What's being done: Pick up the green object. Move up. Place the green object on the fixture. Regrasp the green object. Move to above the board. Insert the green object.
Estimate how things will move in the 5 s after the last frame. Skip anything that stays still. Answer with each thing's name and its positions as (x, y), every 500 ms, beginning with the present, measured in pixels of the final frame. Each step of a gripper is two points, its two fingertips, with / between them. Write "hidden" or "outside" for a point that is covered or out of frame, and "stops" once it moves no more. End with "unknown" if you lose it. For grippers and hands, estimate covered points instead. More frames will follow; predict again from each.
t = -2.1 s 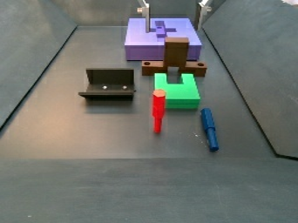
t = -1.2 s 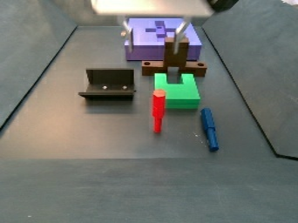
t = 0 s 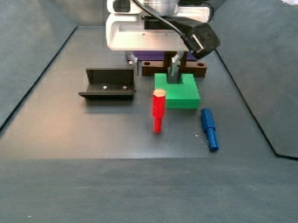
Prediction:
green U-shaped block: (176, 91) (176, 91) (176, 91) (176, 91) (176, 91) (176, 91) (176, 91) (174, 92) (173, 92) (173, 90) (174, 83)
gripper: (137, 73)/(169, 74) (135, 78)/(167, 78) (136, 77)/(167, 78) (140, 81)/(171, 81) (140, 84)/(170, 84) (140, 81)/(171, 82) (141, 82)/(172, 82) (149, 81)/(163, 81) stops

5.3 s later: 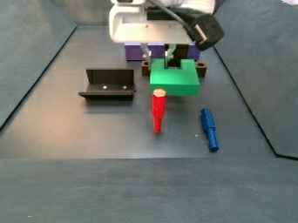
green U-shaped block: (174, 79) (168, 74) (144, 57) (137, 52) (129, 48) (122, 43) (115, 58) (107, 73) (111, 74) (109, 73) (108, 73)
gripper: (148, 68)/(163, 69) (143, 62)/(158, 63) (125, 41)/(140, 43) (111, 34)/(127, 38) (101, 22)/(117, 26) (97, 19)/(114, 22) (89, 33)/(106, 35) (85, 51)/(101, 53) (88, 54)/(104, 56) (87, 55)/(102, 56) (75, 54)/(109, 57)

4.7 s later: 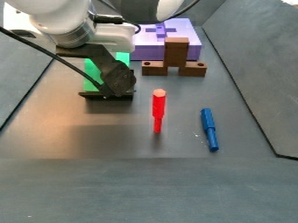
gripper: (85, 54)/(100, 56) (74, 53)/(109, 56) (67, 31)/(103, 33) (50, 27)/(88, 30) (45, 28)/(83, 31) (45, 26)/(83, 28) (51, 30)/(87, 31) (57, 36)/(92, 36) (60, 40)/(94, 40) (70, 49)/(103, 49) (75, 59)/(107, 60)

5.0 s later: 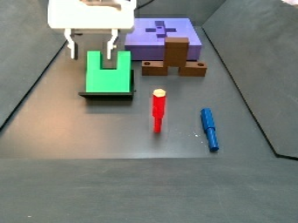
green U-shaped block: (109, 73) (109, 73) (109, 73) (109, 72) (108, 71) (108, 70) (104, 43) hidden hidden hidden hidden
gripper: (75, 59)/(107, 60) (75, 63)/(107, 63) (77, 63)/(111, 63) (87, 63)/(102, 63) (86, 62)/(101, 62) (86, 61)/(101, 61) (79, 35)/(96, 35) outside outside outside outside

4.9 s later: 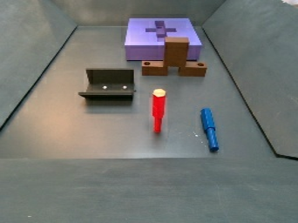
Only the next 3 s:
green U-shaped block: hidden hidden hidden (154, 1) (155, 9) (160, 16) (163, 17)
gripper: outside outside outside outside outside/(148, 0) (144, 5)/(155, 7) (146, 6)/(158, 7)

